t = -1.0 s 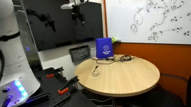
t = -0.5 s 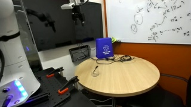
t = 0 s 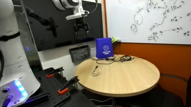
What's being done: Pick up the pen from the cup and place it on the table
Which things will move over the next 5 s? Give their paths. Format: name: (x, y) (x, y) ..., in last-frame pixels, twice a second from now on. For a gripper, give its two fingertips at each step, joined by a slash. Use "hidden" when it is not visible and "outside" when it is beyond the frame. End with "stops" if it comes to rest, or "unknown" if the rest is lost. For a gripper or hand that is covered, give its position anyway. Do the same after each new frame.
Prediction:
black pen: (95, 69) (95, 69) (95, 69) (95, 69) (95, 69) (95, 69) (95, 69) (95, 69) (95, 69) (95, 68) (96, 63)
gripper: (87, 35)/(79, 36) (92, 45)/(84, 48) (93, 46)/(84, 49) (92, 54)/(84, 56) (93, 61)/(87, 63) (95, 64)/(91, 65) (96, 65)/(93, 66) (96, 67)/(94, 68) (97, 69)/(95, 69) (97, 69)/(96, 69) (97, 62)/(96, 63)

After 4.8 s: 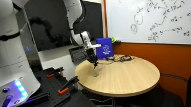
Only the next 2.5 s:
black pen: (95, 66) (98, 60) (101, 62) (104, 63) (107, 67) (109, 71)
gripper: (97, 66)/(96, 66) (99, 59)/(98, 59) (103, 62)/(101, 62) (105, 64)/(104, 64) (108, 63)/(104, 64) (106, 54)/(98, 56)

